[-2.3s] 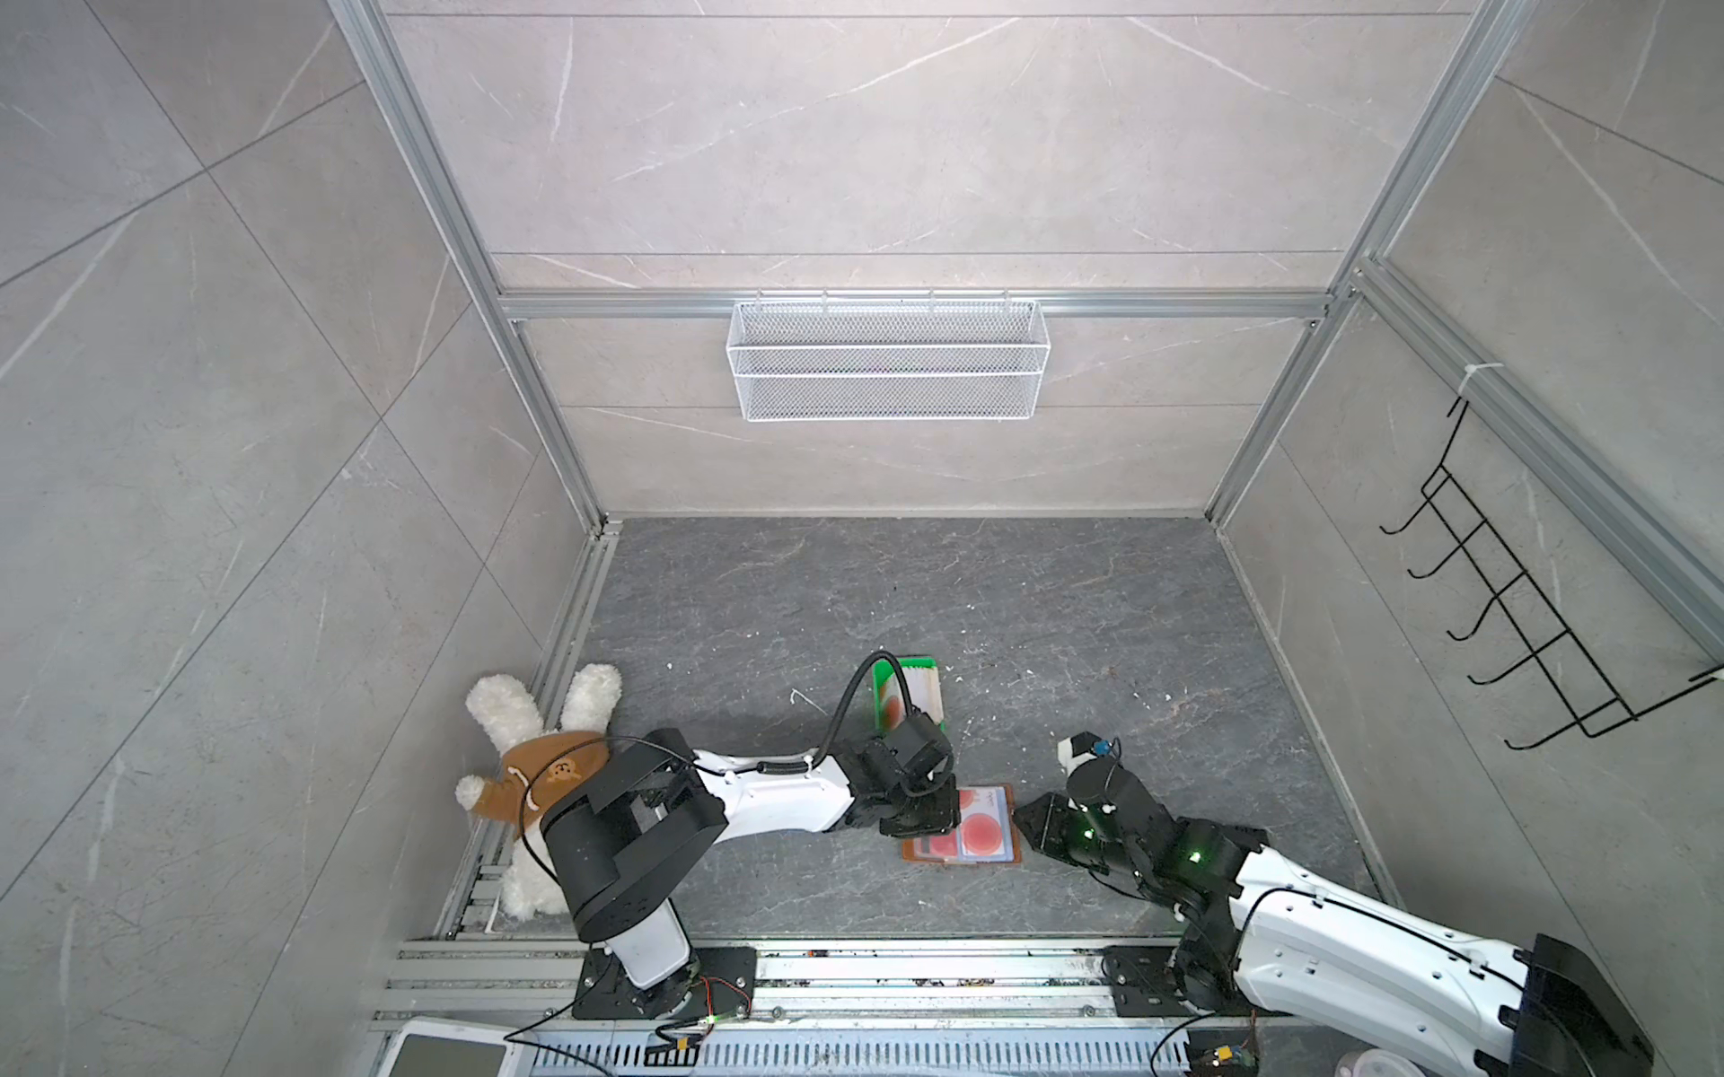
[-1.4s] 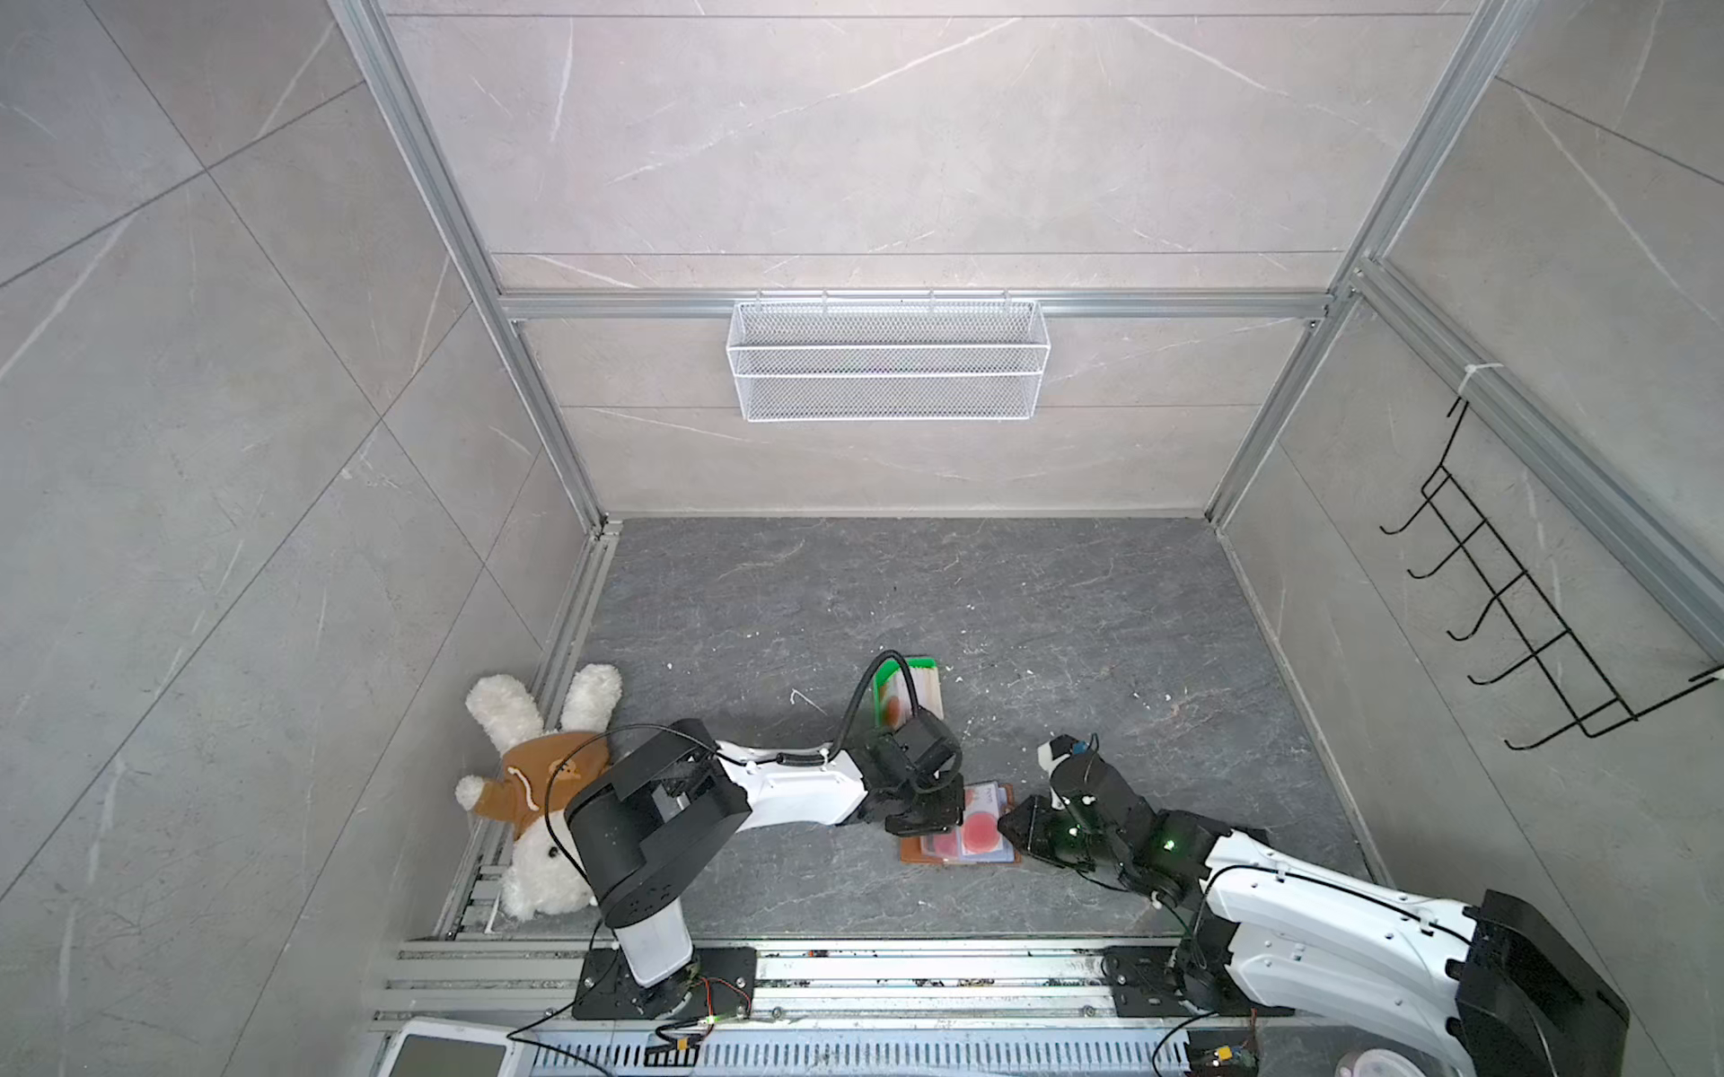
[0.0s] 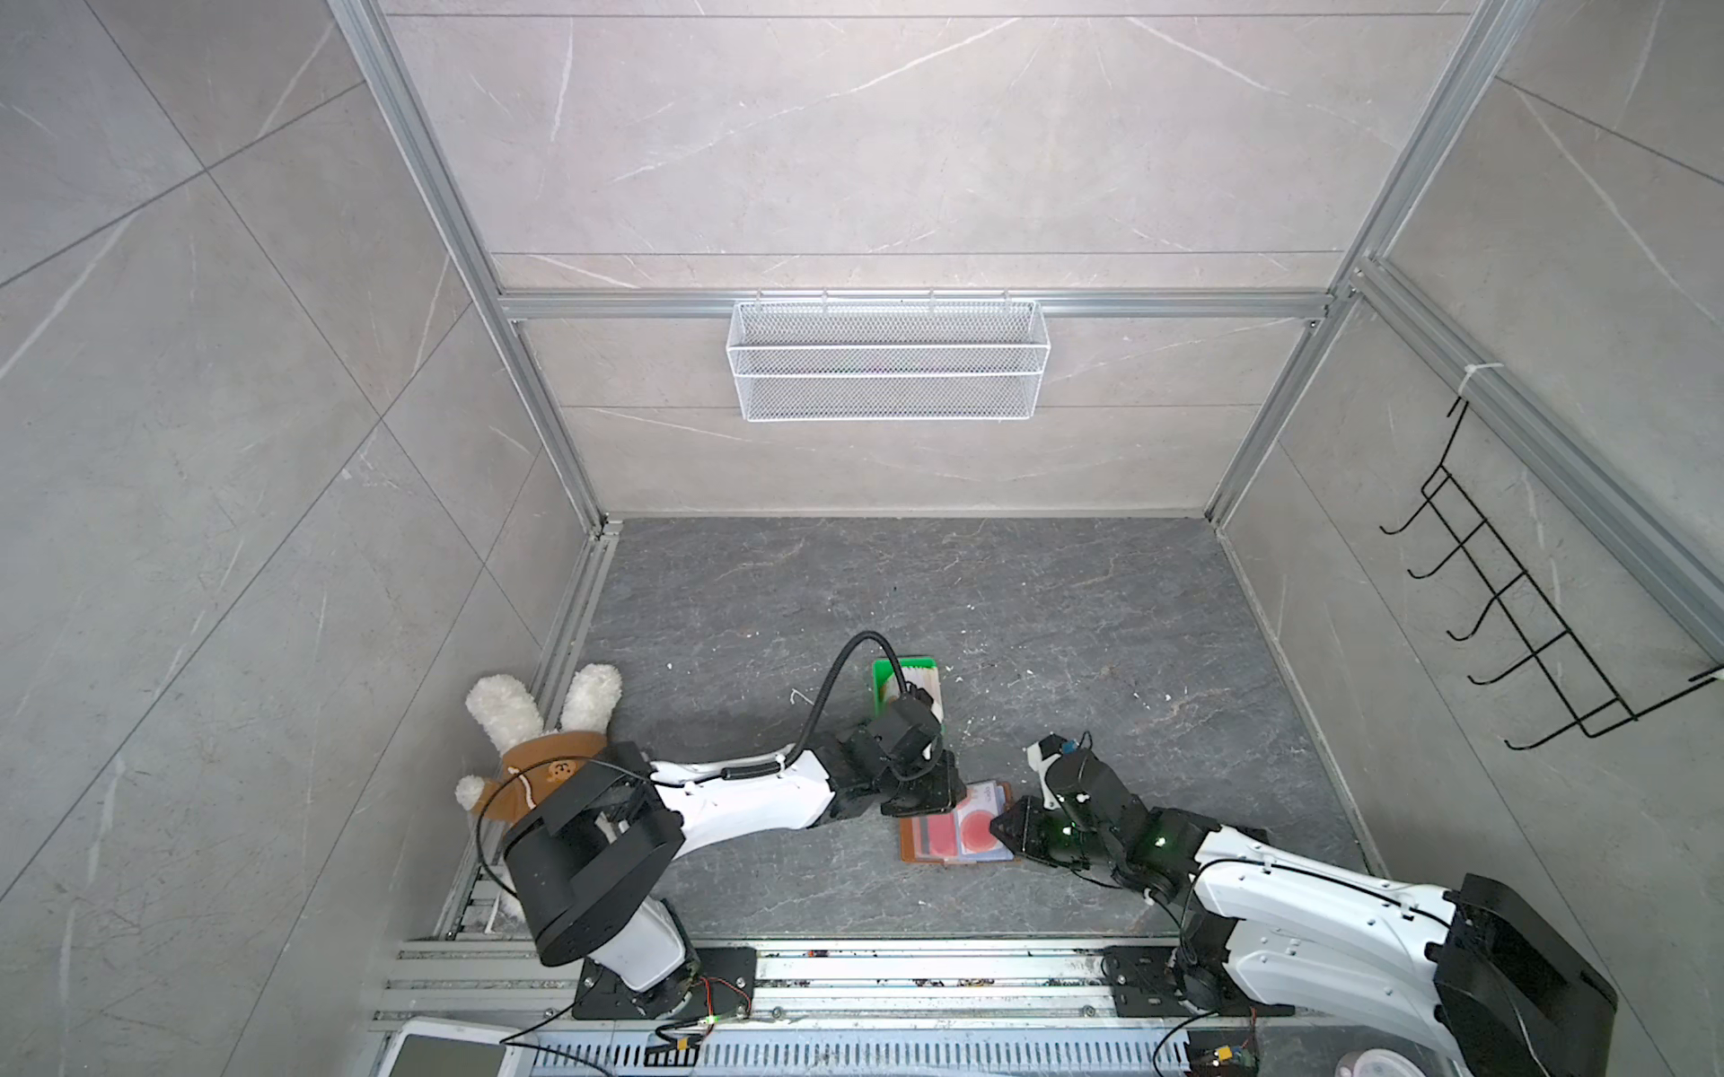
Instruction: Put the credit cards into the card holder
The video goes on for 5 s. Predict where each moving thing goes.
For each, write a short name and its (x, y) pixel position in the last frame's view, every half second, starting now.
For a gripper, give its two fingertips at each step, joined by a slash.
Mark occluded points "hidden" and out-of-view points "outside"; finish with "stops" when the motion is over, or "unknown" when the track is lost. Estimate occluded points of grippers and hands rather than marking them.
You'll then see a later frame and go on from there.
red and white credit card: (975, 821) (951, 821) stops
left gripper: (962, 800)/(959, 789) (919, 778)/(913, 767) (897, 751)/(892, 740) (897, 706)/(892, 695) (894, 676)/(889, 665) (892, 674)/(886, 664) (890, 674)/(885, 663) (887, 669)/(881, 658) (884, 672)/(881, 661) (884, 682)/(881, 671) (886, 695)/(883, 684)
right gripper: (991, 829)/(991, 821) (956, 821)/(956, 810) (927, 816)/(927, 805) (930, 779)/(928, 765) (935, 743)/(932, 726) (937, 724)/(935, 705) (931, 718)/(929, 697) (916, 714)/(916, 691) (909, 716)/(909, 691) (901, 714)/(903, 690) (889, 716)/(892, 689)

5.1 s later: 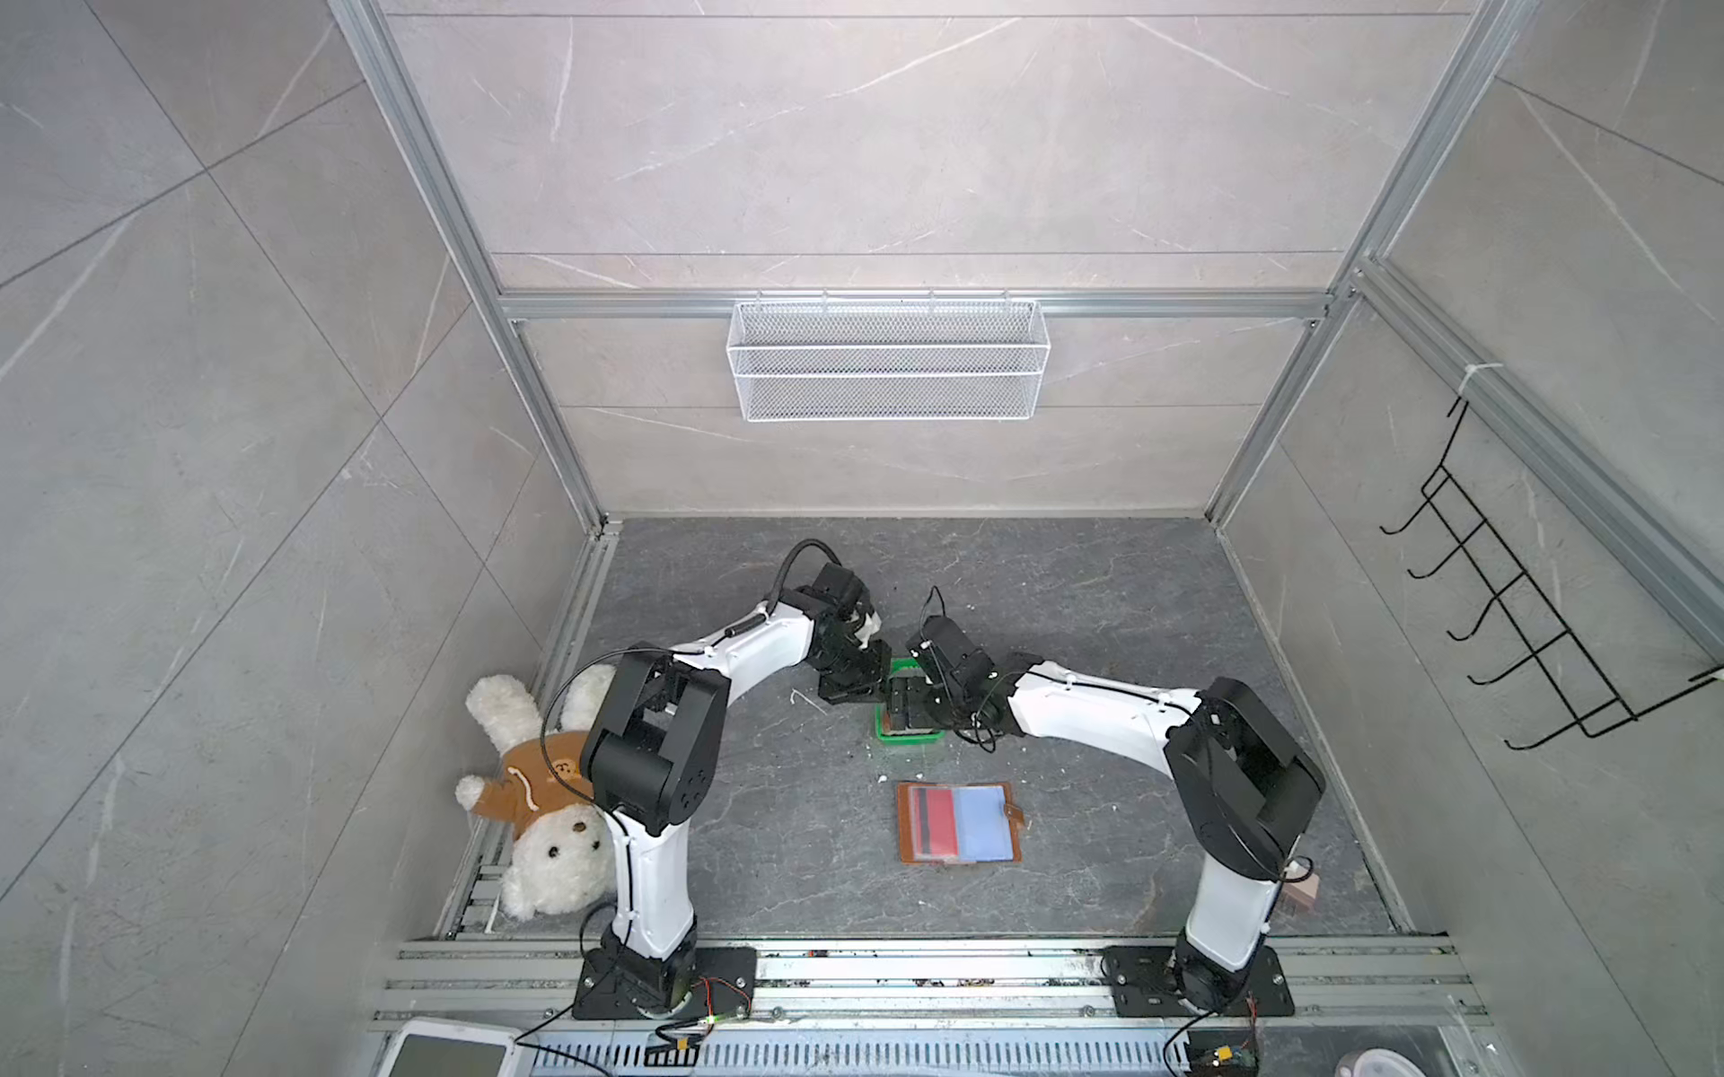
red and white credit card: (916, 700) (916, 700) (916, 700) (916, 700) (915, 700) (912, 700) (907, 700) (905, 700) (909, 698) (930, 708) (962, 737)
right gripper: (886, 716)/(889, 689) (889, 714)/(889, 689) (892, 714)/(892, 689) (892, 713)/(892, 689) (898, 710)/(898, 689) (903, 705)/(903, 690) (904, 704)/(904, 694) (900, 708)/(900, 700) (909, 707)/(909, 698) (944, 718)/(944, 709) (978, 751)/(978, 743)

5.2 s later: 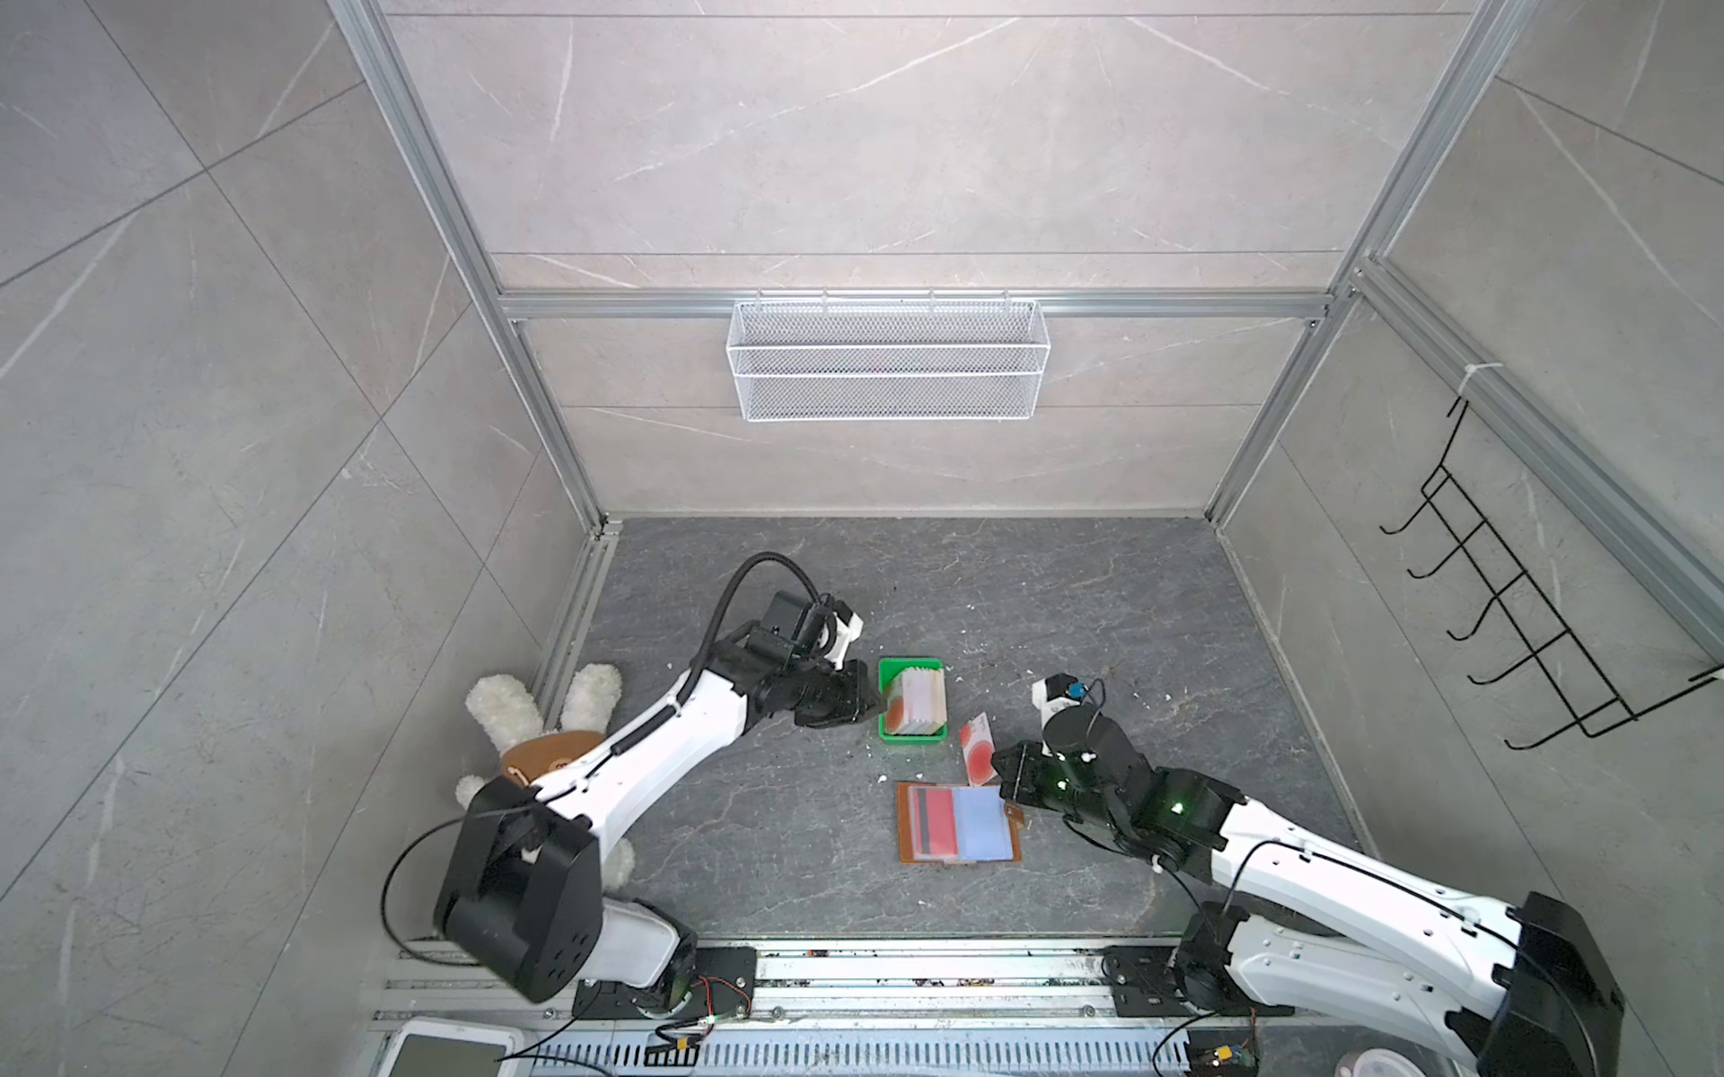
red and white credit card: (975, 749) (1002, 765) (997, 750) (987, 738) (968, 733) (956, 730) (956, 730) (951, 730) (938, 757) (916, 800) (915, 821)
left gripper: (884, 708)/(881, 697) (908, 786)/(905, 770) (920, 776)/(919, 760) (929, 766)/(929, 749) (936, 757)/(934, 735) (942, 750)/(940, 730) (948, 746)/(945, 738) (948, 749)/(945, 741) (936, 776)/(933, 768) (912, 819)/(910, 811) (912, 838)/(909, 830)
right gripper: (991, 765)/(991, 757) (1021, 781)/(1021, 773) (1016, 767)/(1018, 761) (1006, 758)/(1009, 752) (988, 754)/(991, 748) (978, 751)/(980, 746) (978, 751)/(980, 746) (975, 756)/(975, 742) (982, 784)/(981, 767) (1001, 817)/(999, 804) (1009, 827)/(1007, 816)

